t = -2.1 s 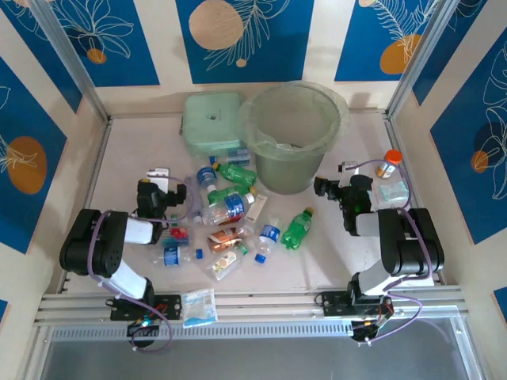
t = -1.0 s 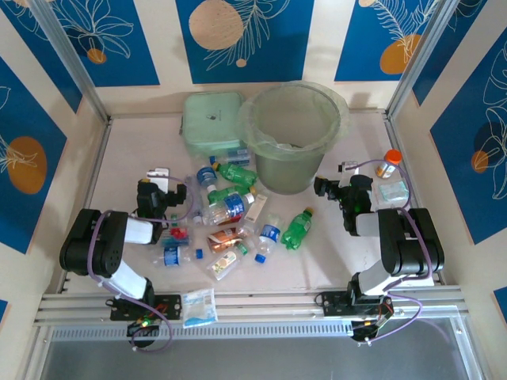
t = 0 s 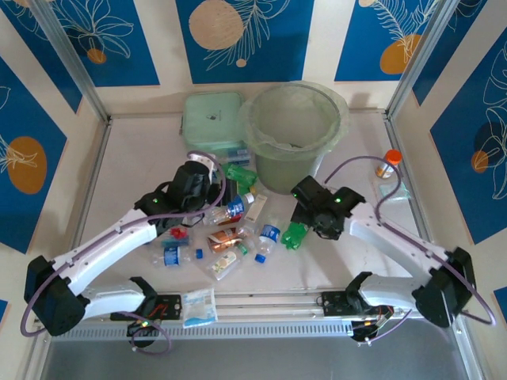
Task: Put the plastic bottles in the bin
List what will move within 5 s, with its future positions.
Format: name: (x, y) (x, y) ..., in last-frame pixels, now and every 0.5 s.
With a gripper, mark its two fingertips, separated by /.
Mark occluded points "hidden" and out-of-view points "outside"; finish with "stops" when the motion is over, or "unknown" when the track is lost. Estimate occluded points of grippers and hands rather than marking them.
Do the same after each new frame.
green soda bottle with yellow cap: (297, 230) (297, 230) (298, 230) (300, 231) (301, 226) (302, 206) (303, 136) (302, 97) (293, 121) (284, 144) hidden
robot's left gripper: (210, 182)/(232, 184) (219, 188)/(238, 190) (219, 193)/(235, 195) (219, 193)/(235, 195) (218, 193)/(235, 195) (216, 193)/(232, 196) (212, 195)/(230, 197) (212, 197)/(229, 199) (212, 197)/(229, 199) (208, 198)/(231, 202) (215, 206)/(236, 217)
robot's right gripper: (303, 217)/(329, 227) (295, 219)/(317, 230) (292, 224)/(313, 235) (293, 228)/(312, 237) (294, 228)/(311, 235) (291, 214)/(309, 217) (291, 135)/(308, 140) (292, 92)/(308, 99) (285, 107)/(301, 114) (283, 107)/(303, 116) (292, 120)/(316, 126)

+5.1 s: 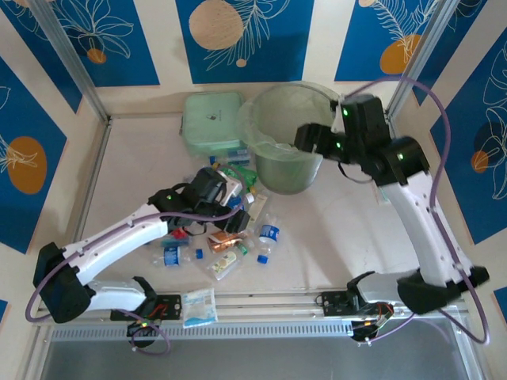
square clear bottle with beige label: (253, 215) (253, 215) (254, 215) (254, 213) (254, 212) (258, 205) (285, 147) (295, 97) (285, 99) (285, 104) hidden
blue-label water bottle with white cap: (227, 209) hidden hidden hidden hidden hidden (254, 209) (264, 204) stops
robot's left gripper: (223, 208)/(245, 220) (236, 220)/(259, 233) (237, 222)/(257, 232) (239, 225)/(252, 233) (236, 226)/(248, 236) (230, 221)/(239, 235) (261, 154)/(274, 166) (272, 122)/(288, 130) (264, 120)/(279, 127) (262, 123)/(283, 131) (260, 119)/(283, 129)
robot's right gripper: (301, 137)/(325, 142) (318, 172)/(342, 180) (319, 171)/(343, 180) (320, 171)/(344, 180) (334, 168)/(357, 180) (345, 168)/(367, 181) (347, 171)/(369, 185) (345, 177)/(366, 190) (343, 180)/(364, 193) (343, 180)/(364, 193) (339, 180)/(360, 192)

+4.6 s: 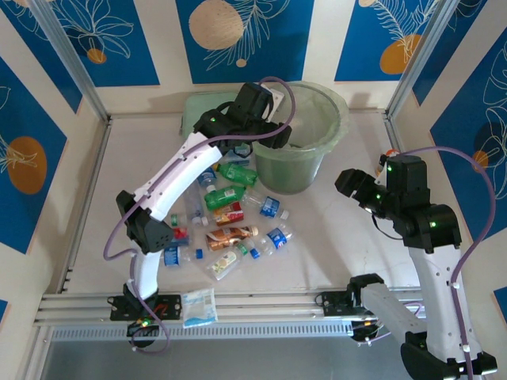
clear bottle with green neck band: (157, 218) (157, 218) (157, 218) (157, 218) (157, 217) (157, 216) (157, 214) (158, 212) (159, 210) stops
robot's left gripper: (261, 122)/(283, 132) (257, 115)/(281, 125) (176, 121)/(208, 124) (137, 208)/(161, 194) (139, 227)/(159, 210) (142, 224)/(160, 206) (146, 220)/(162, 202) (148, 225)/(165, 207) (150, 217)/(163, 203) (145, 212)/(163, 194) (152, 217)/(165, 205)
robot's right gripper: (343, 180)/(364, 193) (335, 179)/(356, 190) (282, 195)/(305, 193) (266, 195)/(289, 192) (260, 207)/(283, 205) stops

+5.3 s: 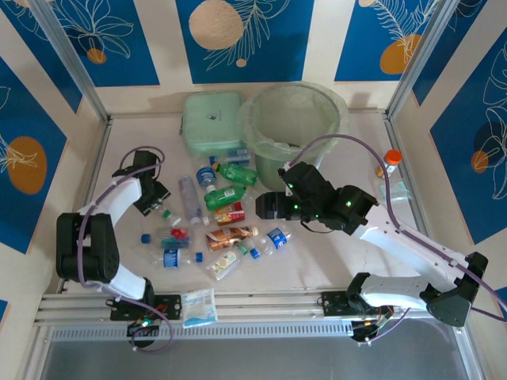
clear bottle with green neck band: (157, 206) (146, 138) (222, 90) (253, 95) (284, 100) (286, 138) (289, 146) stops
blue-label water bottle with blue cap: (273, 241) (273, 241) (273, 241) (273, 241) (273, 241) (273, 241) (273, 241) (273, 241) (273, 241) (276, 242) (283, 248)
robot's left gripper: (149, 209)/(161, 198) (133, 132)/(145, 120) (215, 87)/(229, 80) (268, 87)/(282, 84) (278, 95)/(295, 92) (279, 96)/(301, 93) (221, 101)/(252, 101) (173, 168)/(201, 165) (185, 192)/(208, 189) (186, 193)/(210, 191) (189, 193)/(211, 190)
robot's right gripper: (260, 206)/(283, 204) (275, 206)/(297, 207) (283, 214)/(305, 217) (281, 219)/(303, 221) (285, 219)/(307, 222) (284, 222)/(306, 224) (260, 234)/(283, 230) (265, 235)/(295, 239) (271, 233)/(299, 242) (269, 236)/(296, 244) (277, 242)/(300, 250)

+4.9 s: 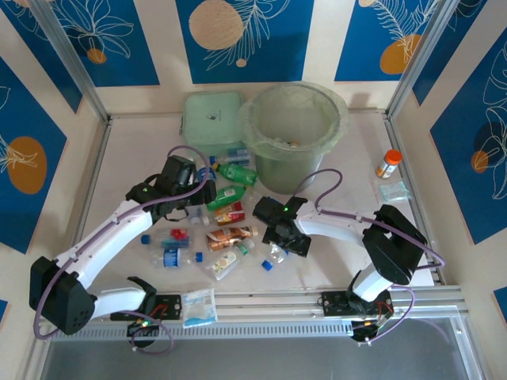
blue-label water bottle with blue cap: (282, 248) (285, 250) (277, 240) (269, 230) (288, 157) (301, 115) (302, 107) (291, 123) (283, 143) hidden hidden
robot's left gripper: (188, 193)/(211, 190) (189, 194)/(211, 191) (189, 194)/(211, 191) (190, 195)/(212, 192) (190, 194)/(212, 192) (189, 194)/(211, 191) (186, 192)/(208, 189) (183, 192)/(207, 190) (180, 193)/(204, 190) (172, 188)/(197, 183) (177, 197)/(196, 193)
robot's right gripper: (276, 241)/(300, 249) (278, 244)/(297, 251) (279, 247)/(293, 250) (261, 224)/(275, 226) (277, 149)/(291, 152) (295, 110)/(309, 114) (296, 102)/(311, 108) (292, 97)/(311, 105) (289, 96)/(312, 104) (280, 133)/(305, 133) (275, 200)/(298, 196)

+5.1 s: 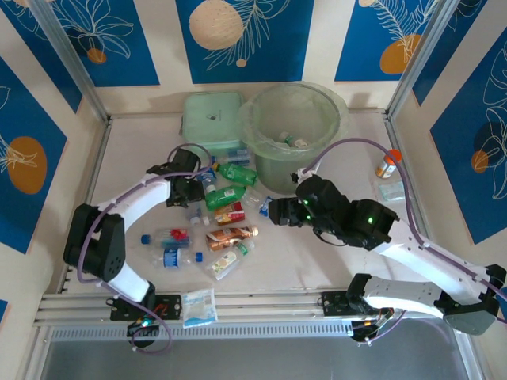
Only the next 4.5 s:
unlabelled clear bottle with white cap: (191, 199) (191, 199) (190, 199) (186, 180) (191, 133) (232, 99) (260, 102) (264, 121) (269, 129) (271, 128)
robot's left gripper: (177, 199)/(197, 195) (181, 203)/(197, 199) (184, 205)/(198, 202) (180, 189)/(193, 185) (186, 134)/(199, 129) (235, 99)/(248, 94) (276, 96)/(289, 90) (274, 95)/(291, 87) (240, 93)/(266, 90) (157, 141)/(190, 137)
robot's right gripper: (274, 206)/(296, 202) (273, 213)/(296, 211) (274, 213)/(296, 212) (275, 213)/(298, 212) (276, 213)/(298, 211) (275, 218)/(298, 217) (284, 225)/(305, 226) (287, 226)/(308, 227) (279, 229)/(301, 227) (233, 243)/(257, 232)

